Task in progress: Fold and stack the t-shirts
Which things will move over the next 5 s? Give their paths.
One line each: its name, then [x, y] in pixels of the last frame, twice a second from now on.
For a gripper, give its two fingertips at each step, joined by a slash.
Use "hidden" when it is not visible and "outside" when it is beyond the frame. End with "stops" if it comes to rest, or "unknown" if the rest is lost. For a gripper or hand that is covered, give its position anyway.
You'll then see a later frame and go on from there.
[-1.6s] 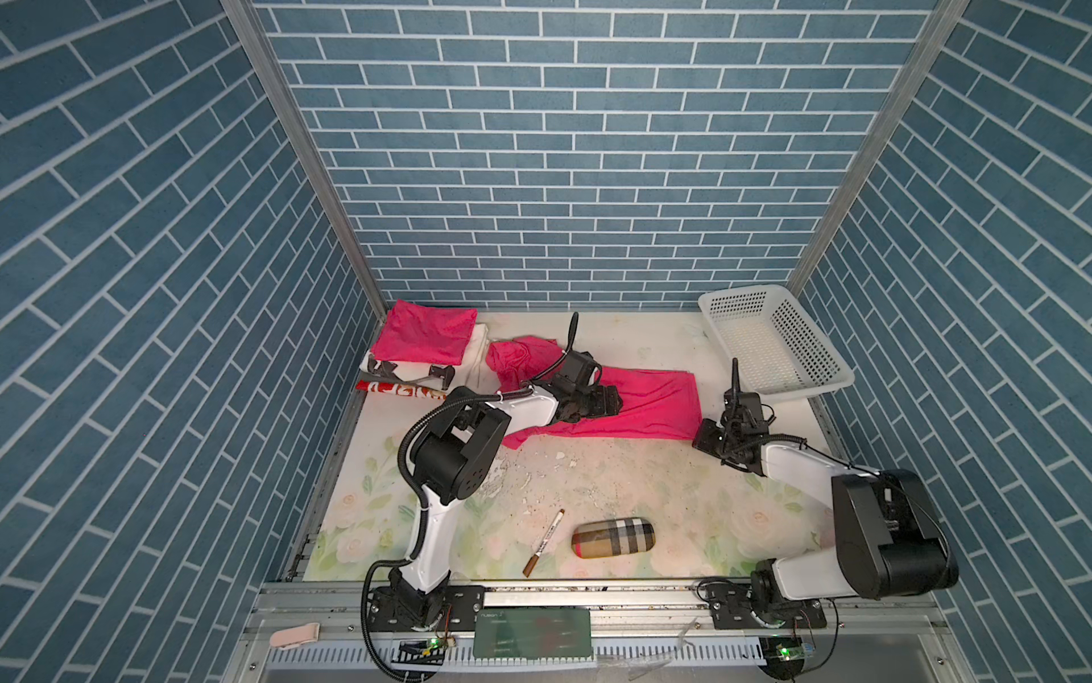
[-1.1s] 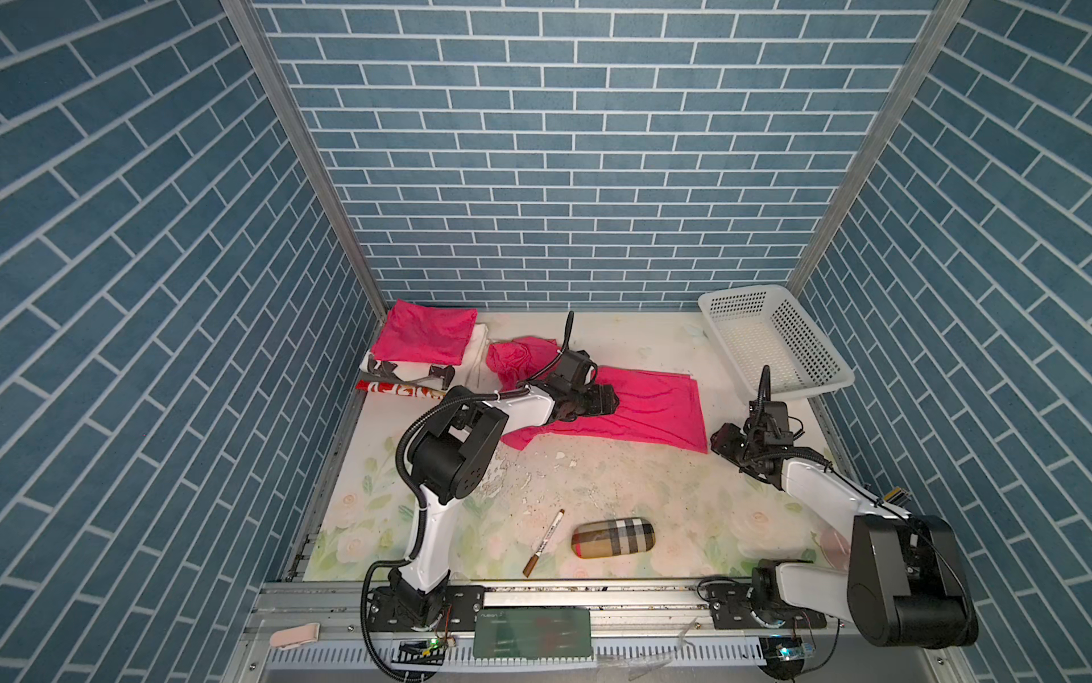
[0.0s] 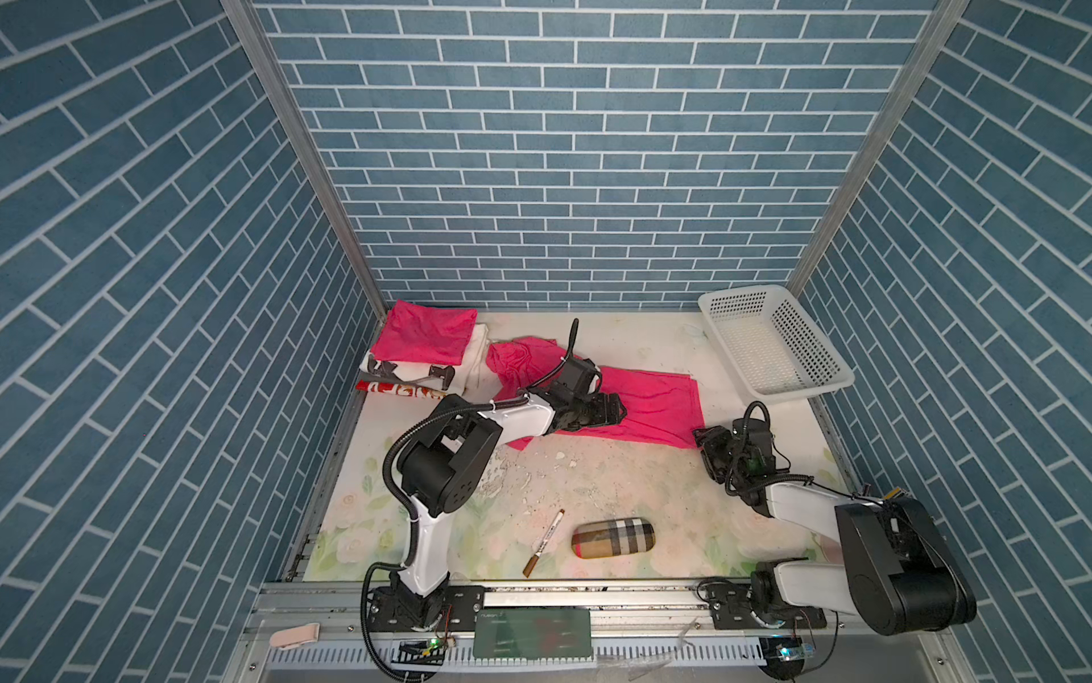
robot's left gripper: [597, 416]/[626, 412] [597, 416]/[625, 411] [575, 407]/[605, 403] [478, 426]/[510, 413] [482, 422]/[512, 409] [508, 421]/[522, 417] [537, 441]/[537, 441] [511, 442]/[543, 433] [507, 437]/[535, 428] [519, 419]/[528, 417] [511, 421]/[526, 417]
robot's right gripper: [695, 433]/[701, 452] [700, 442]/[702, 452] [701, 443]/[701, 443] [712, 410]/[712, 410] [724, 408]/[724, 408] [722, 407]/[722, 407] [726, 400]/[726, 400] stops

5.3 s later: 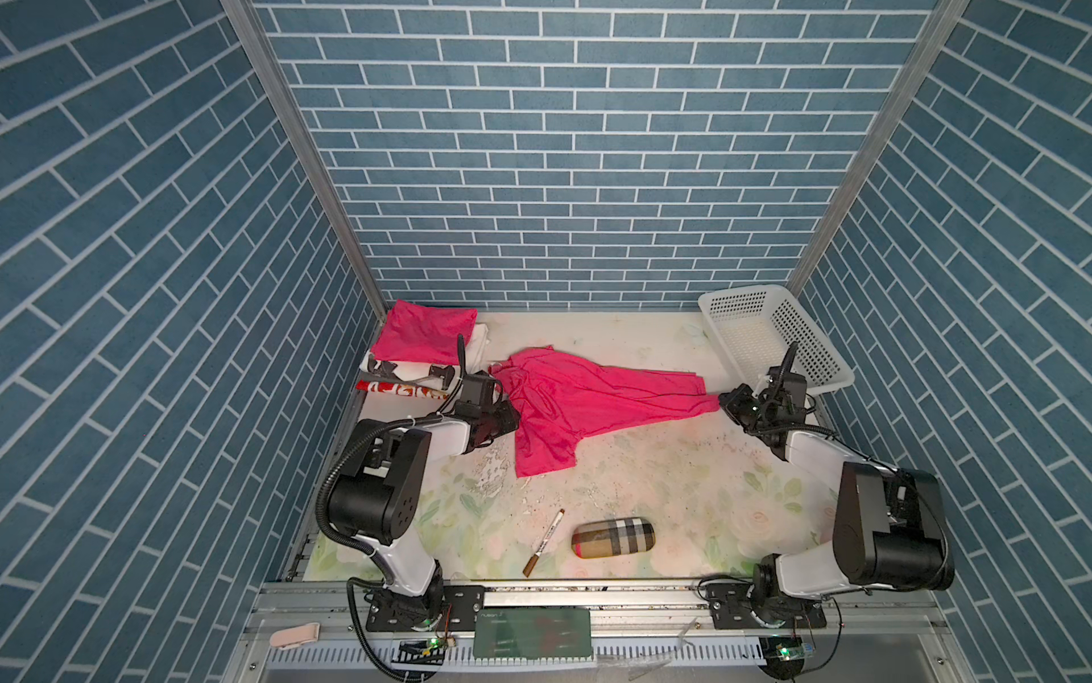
pink t-shirt: [580, 401] [580, 401] [580, 401] [580, 401] [579, 401] [578, 402] [581, 385] [589, 346] [577, 312] [578, 347] [578, 382]
robot's left gripper: [509, 420]/[520, 415] [518, 418]/[522, 416] [514, 416]/[519, 414] [516, 413]/[522, 409] [516, 415]/[518, 414] [513, 416]/[513, 416] [505, 363]/[505, 363] [473, 282]/[473, 282] [388, 174]/[389, 174] [442, 222]/[442, 222] [491, 293]/[491, 293]
robot's right gripper: [721, 396]/[721, 396] [721, 396]/[721, 396] [721, 396]/[721, 396] [720, 396]/[720, 396] [720, 395]/[720, 395] [720, 395]/[720, 395] [725, 373]/[725, 373] [756, 303]/[756, 303] [833, 226]/[833, 226] [772, 250]/[772, 250] [713, 317]/[713, 317]

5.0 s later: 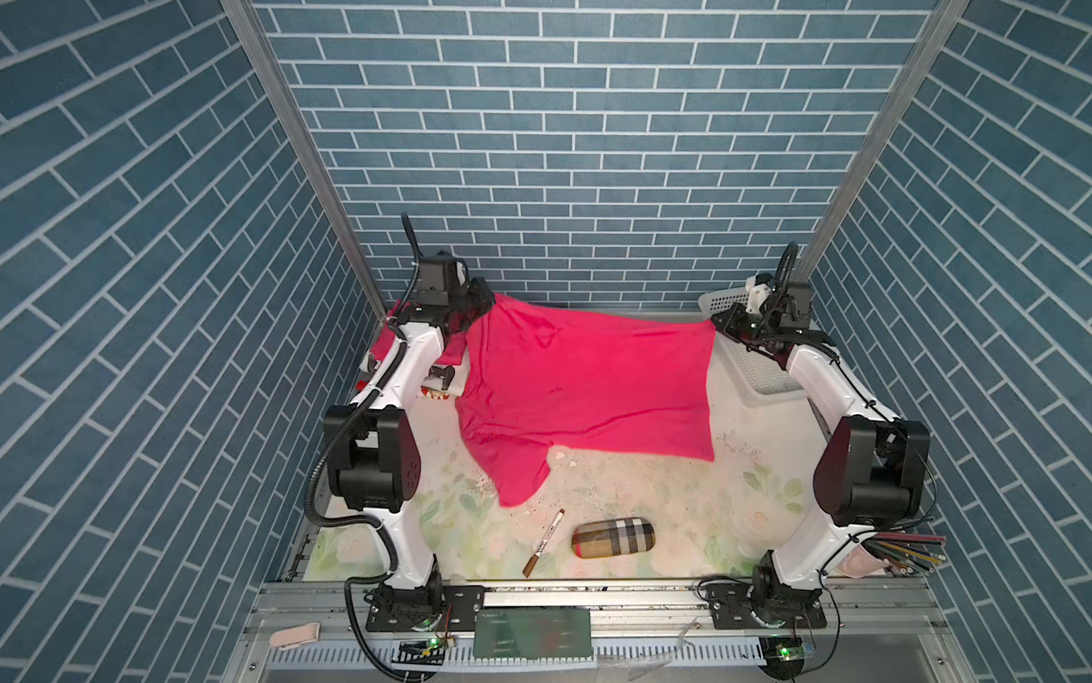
pink t-shirt: [578, 382] [601, 293] [614, 311] [605, 380] [591, 400] [582, 400] [581, 407] stops
robot's left gripper: [491, 293]/[491, 293] [469, 223]/[469, 223] [310, 112]/[311, 112] [477, 278]/[478, 278] [510, 341]/[510, 341] [500, 296]/[500, 296] [495, 317]/[495, 317] [493, 327]/[493, 327] [496, 319]/[496, 318] [497, 330]/[497, 330] [503, 308]/[503, 308]
robot's right gripper: [713, 317]/[713, 317] [761, 253]/[761, 253] [910, 184]/[910, 184] [749, 300]/[749, 300] [713, 342]/[713, 342] [721, 330]/[721, 330] [714, 366]/[714, 366] [713, 367]/[713, 367] [715, 360]/[715, 360] [716, 356]/[716, 356] [716, 346]/[716, 346]

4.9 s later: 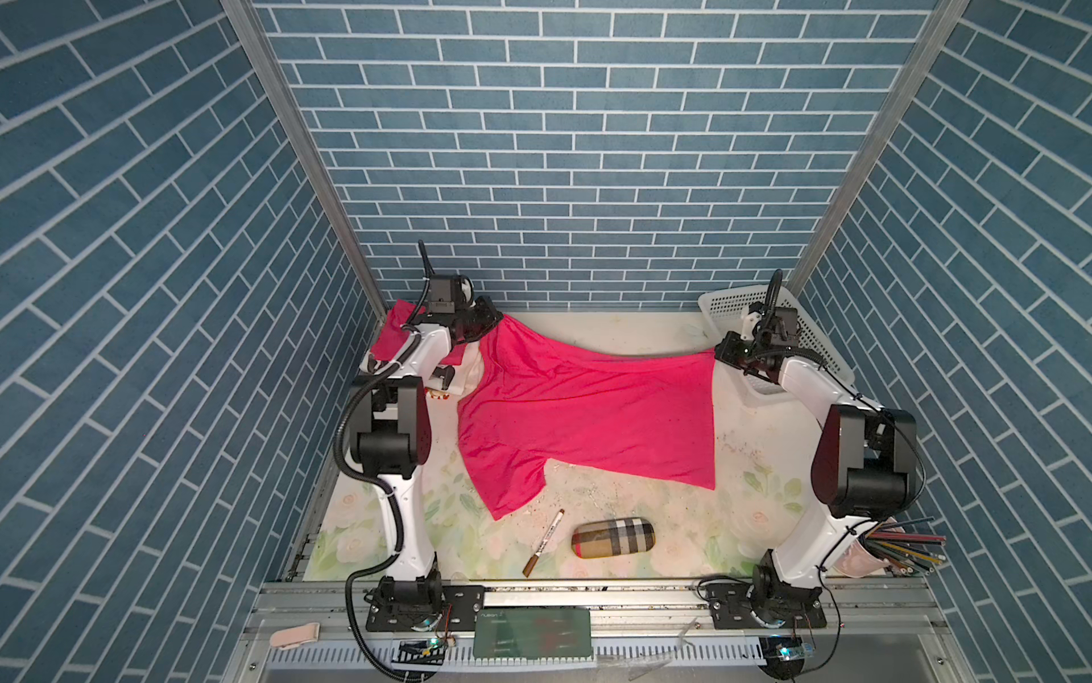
robot's left gripper: [501, 314]/[501, 314] [510, 324]/[513, 321] [490, 320]/[511, 307] [505, 341]/[526, 335] [500, 344]/[520, 341] [508, 345]/[518, 344] [510, 345]/[522, 342] [509, 338]/[520, 336] stops
robot's right gripper: [717, 348]/[717, 348] [706, 355]/[706, 355] [699, 351]/[699, 351] [694, 354]/[694, 354] stops

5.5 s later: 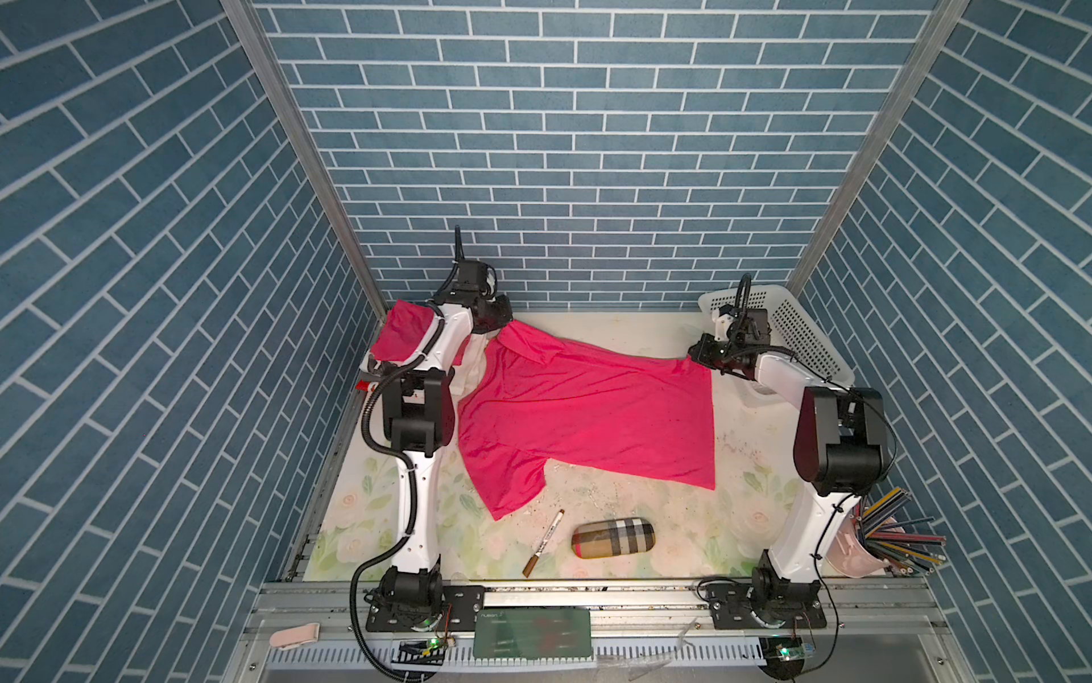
robot's left gripper: [507, 317]/[507, 317] [498, 333]/[498, 333] [488, 366]/[488, 366] [488, 373]/[488, 373] [481, 367]/[481, 367] [482, 369]/[482, 369] [486, 369]/[486, 369] stops
robot's right gripper: [690, 350]/[690, 350] [704, 350]/[704, 350] [700, 388]/[700, 388] [703, 401]/[703, 401] [705, 404]/[705, 404] [706, 409]/[716, 415] [704, 391]/[718, 398] [701, 381]/[712, 386] [701, 390]/[710, 394] [706, 392]/[706, 392] [708, 377]/[708, 377]

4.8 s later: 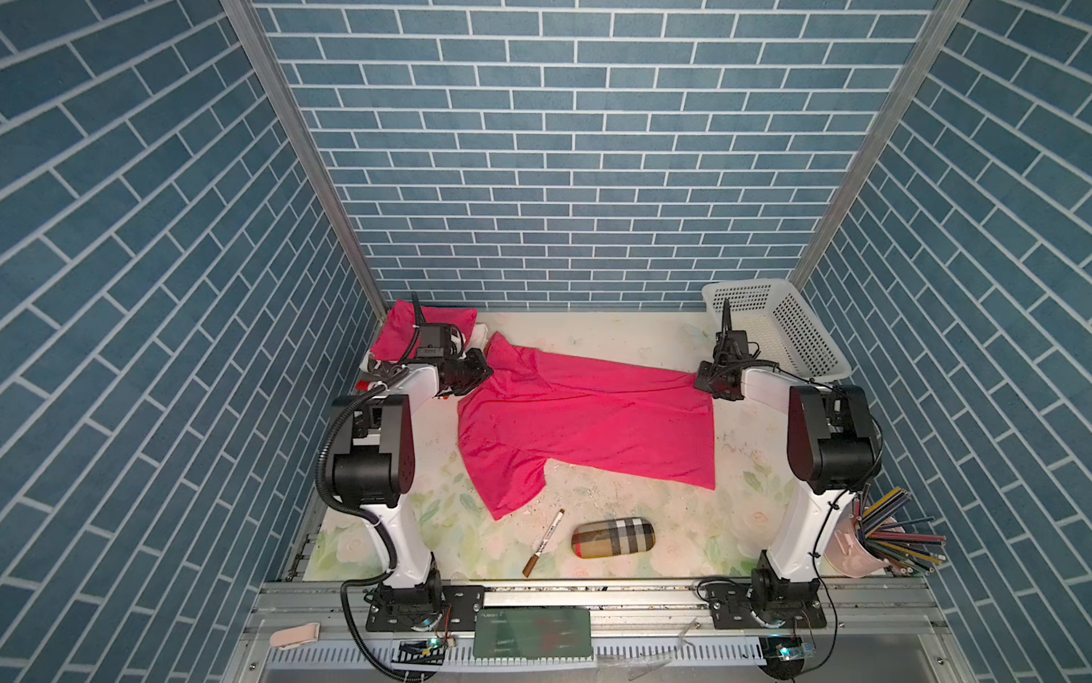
robot's left gripper: [492, 370]/[492, 370] [492, 370]/[492, 370] [492, 371]/[493, 370] [489, 377]/[496, 371] [495, 382]/[496, 382] [501, 394]/[501, 394] [512, 406]/[512, 406] [491, 422]/[504, 410] [485, 356]/[512, 341] [496, 367]/[502, 364] [483, 380]/[496, 372]
robot's right gripper: [707, 381]/[707, 381] [708, 389]/[708, 389] [706, 392]/[717, 395] [696, 413]/[715, 421] [695, 414]/[705, 418] [714, 414]/[714, 414] [718, 413]/[718, 413] stops

